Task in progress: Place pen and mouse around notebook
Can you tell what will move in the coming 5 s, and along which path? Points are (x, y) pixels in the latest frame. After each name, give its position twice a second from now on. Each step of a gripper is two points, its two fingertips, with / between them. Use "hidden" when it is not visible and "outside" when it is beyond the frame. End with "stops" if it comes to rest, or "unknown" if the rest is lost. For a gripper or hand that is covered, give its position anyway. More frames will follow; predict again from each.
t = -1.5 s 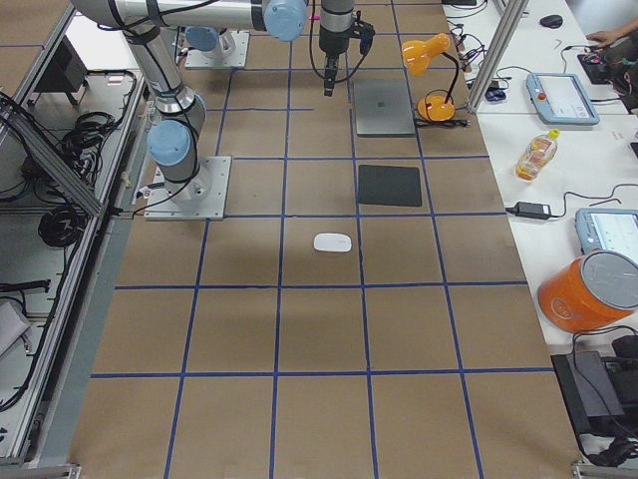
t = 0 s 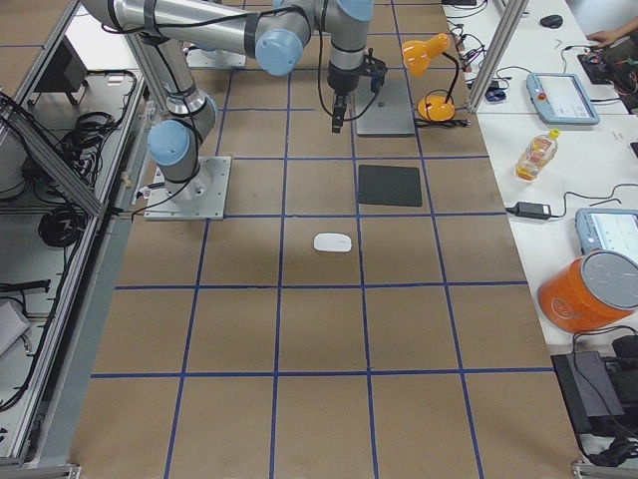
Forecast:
white computer mouse: (332, 242) (332, 242) (332, 242) (332, 242) (332, 242) (332, 242) (333, 242) (335, 240) (342, 233) (360, 211) (376, 194)
pink pen: hidden hidden (323, 18) (323, 18) (323, 18) (323, 20) (323, 27) (322, 35) (320, 49) (314, 77) (310, 95)
right gripper: (336, 133)/(336, 126) (335, 178)/(335, 169) (334, 223)/(334, 212) (334, 242)/(334, 227) (333, 253)/(333, 235) (332, 255)/(332, 238) (333, 254)/(333, 238) (335, 251)/(335, 236) (342, 243)/(342, 229) (360, 220)/(360, 207) (376, 203)/(376, 190)
left gripper: outside outside (328, 15)/(328, 10) (328, 18)/(328, 12) (328, 21)/(328, 16) (328, 22)/(328, 17) (327, 27)/(329, 24) (327, 33)/(329, 34) (323, 46)/(328, 49) (315, 72)/(320, 75) (311, 91)/(317, 92)

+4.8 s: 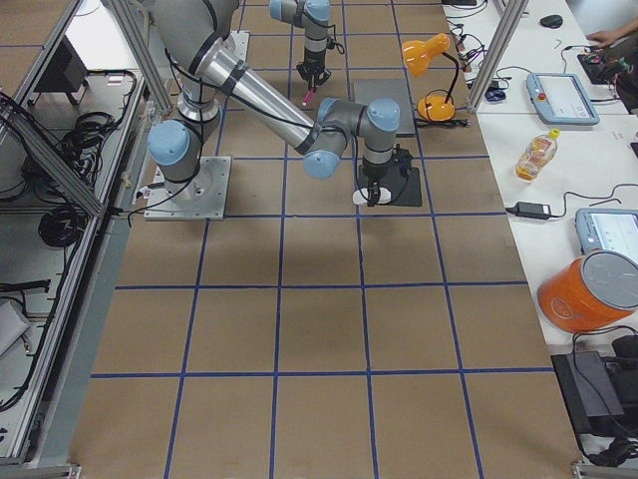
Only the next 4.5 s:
white computer mouse: (372, 197) (383, 191) (394, 185) stops
pink pen: (310, 95) hidden hidden hidden hidden hidden (319, 108) stops
right gripper: (372, 206)/(372, 193) (383, 199)/(383, 187) (395, 193)/(394, 181) (403, 189)/(401, 177) (402, 191)/(400, 177) (400, 188)/(398, 174) (398, 176)/(397, 165) (381, 153)/(380, 144) (355, 125)/(355, 117) (335, 102)/(335, 96)
left gripper: (310, 89)/(315, 91) (313, 94)/(319, 95) (317, 98)/(323, 100) (321, 94)/(329, 97) (327, 64)/(340, 73) (333, 37)/(345, 48) (336, 17)/(340, 22) outside outside outside

